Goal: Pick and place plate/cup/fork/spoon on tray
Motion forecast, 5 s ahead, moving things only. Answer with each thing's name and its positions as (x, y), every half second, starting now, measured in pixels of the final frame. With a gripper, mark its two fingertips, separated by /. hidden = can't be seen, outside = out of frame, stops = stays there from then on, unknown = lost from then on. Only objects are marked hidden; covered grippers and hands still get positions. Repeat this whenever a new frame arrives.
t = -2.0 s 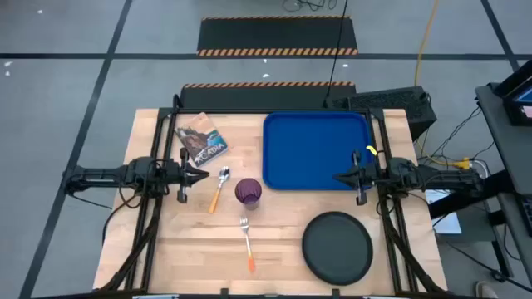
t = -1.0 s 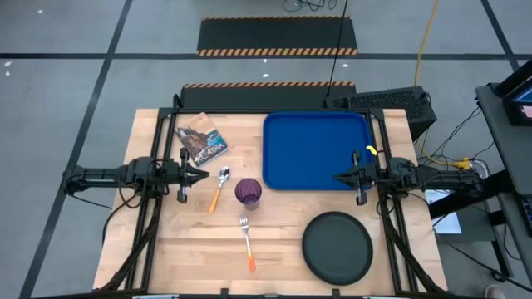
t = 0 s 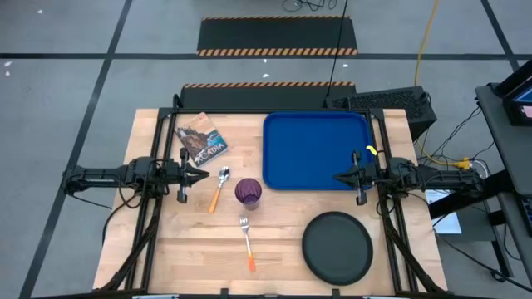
left gripper: (209, 174)/(209, 175) (209, 174)/(209, 175) (209, 174)/(209, 175) (209, 173)/(209, 175) (209, 173)/(209, 175) (209, 172)/(209, 174) (206, 168)/(205, 170) (202, 164)/(202, 167) (218, 168)/(217, 172) (238, 186)/(237, 195) (249, 197)/(245, 209)

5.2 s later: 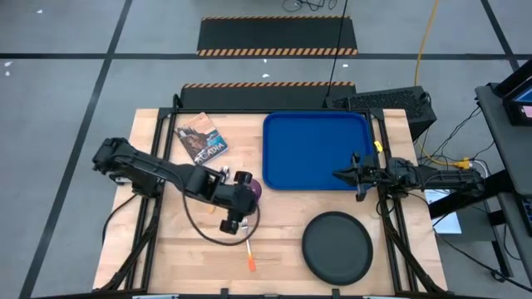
purple plastic cup: (249, 193) (249, 193) (252, 188) (261, 173) (274, 151) (284, 152) (288, 157) (287, 158) (289, 159) (292, 160) (296, 162)
left gripper: (252, 198)/(248, 210) (250, 199)/(248, 206) (253, 194)/(251, 199) (261, 180)/(260, 185) (271, 159)/(270, 164) (281, 160)/(278, 164) (284, 165)/(282, 169) (284, 166)/(281, 170) (285, 166)/(282, 170) (287, 166)/(285, 171) (289, 168)/(287, 172)
right gripper: (332, 173)/(332, 174) (332, 173)/(332, 174) (331, 173)/(331, 175) (331, 174)/(331, 175) (330, 174)/(330, 176) (321, 169)/(321, 174) (301, 168)/(301, 177) (290, 169)/(292, 180) (290, 168)/(293, 178) (291, 166)/(295, 176) (293, 168)/(296, 174)

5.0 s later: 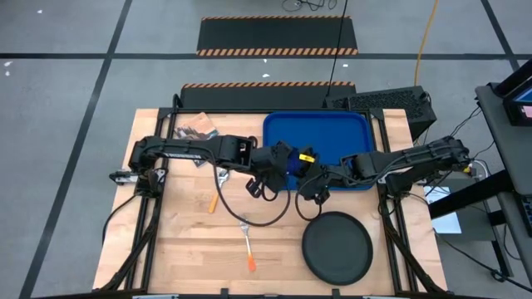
purple plastic cup: (296, 162) (298, 159) (308, 155) (326, 139) (351, 114) (354, 115) stops
left gripper: (289, 168)/(287, 172) (287, 163)/(281, 175) (271, 160)/(268, 175) (265, 157)/(265, 170) (260, 145)/(262, 154) (261, 147)/(262, 157) (261, 150)/(262, 160) (261, 150)/(262, 160) (262, 151)/(262, 161) (262, 155)/(262, 165) (263, 164)/(263, 175)
right gripper: (293, 168)/(296, 174) (296, 168)/(298, 171) (305, 164)/(306, 167) (321, 147)/(322, 150) (341, 116)/(343, 120) (343, 115)/(345, 118) (344, 114)/(347, 117) (343, 113)/(347, 119) (342, 112)/(347, 120) (340, 120)/(344, 129) (335, 139)/(334, 148)

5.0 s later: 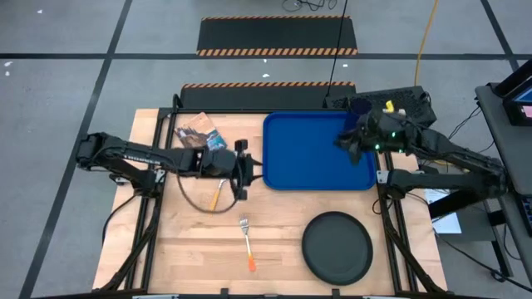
dark round plate: (337, 248) (337, 248) (337, 248) (337, 248) (329, 248) (317, 226) (306, 188) (318, 153) (321, 153) stops
left gripper: (263, 164)/(263, 175) (265, 191)/(264, 202) (268, 204)/(267, 215) (268, 216)/(266, 227) (268, 218)/(267, 228) (268, 205)/(267, 216) (267, 187)/(265, 197) (266, 176)/(267, 186) (266, 179)/(267, 189) stops
right gripper: (335, 139)/(334, 148) (313, 197)/(313, 206) (311, 212)/(314, 221) (313, 220)/(316, 226) (311, 219)/(313, 223) (313, 195)/(314, 199) (318, 158)/(319, 161) (338, 129)/(338, 132) (338, 127)/(338, 130) (336, 127)/(337, 132) (331, 134)/(333, 142)

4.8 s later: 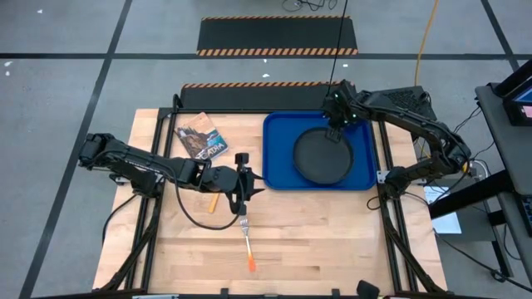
left gripper: (265, 179)/(265, 190) (265, 179)/(265, 190) (265, 181)/(265, 191) (265, 182)/(265, 193) (265, 184)/(265, 195) (265, 194)/(265, 205) (259, 209)/(262, 219) (250, 222)/(255, 231) (245, 234)/(253, 240) stops
right gripper: (334, 127)/(337, 135) (325, 145)/(327, 154) (323, 153)/(325, 162) (325, 154)/(326, 163) (327, 154)/(328, 163) (325, 161)/(325, 171) (320, 167)/(320, 176) (314, 167)/(314, 176) (311, 173)/(312, 182) stops

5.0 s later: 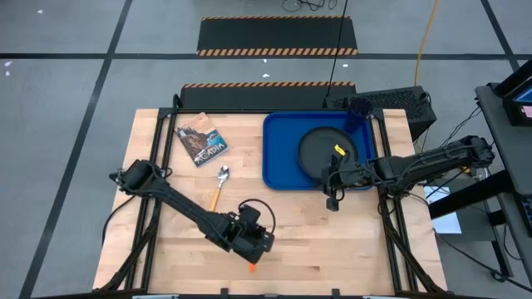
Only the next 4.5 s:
fork with orange handle: (248, 243) (248, 243) (248, 243) (248, 243) (248, 242) (246, 235) (245, 233) (245, 233) (251, 231) (269, 195)
left gripper: (243, 236)/(254, 240) (241, 238)/(253, 241) (242, 240)/(253, 243) (244, 239)/(251, 241) (246, 236)/(250, 237) (245, 231)/(248, 233) (245, 230)/(248, 232) (245, 230)/(248, 232) (251, 228)/(253, 230) (268, 193)/(272, 194)
right gripper: (312, 176)/(313, 185) (312, 177)/(313, 186) (313, 178)/(314, 187) (313, 179)/(314, 188) (313, 179)/(314, 188) (313, 179)/(314, 188) (314, 179)/(315, 188) (314, 179)/(315, 188) (322, 176)/(322, 184) (326, 166)/(326, 174)

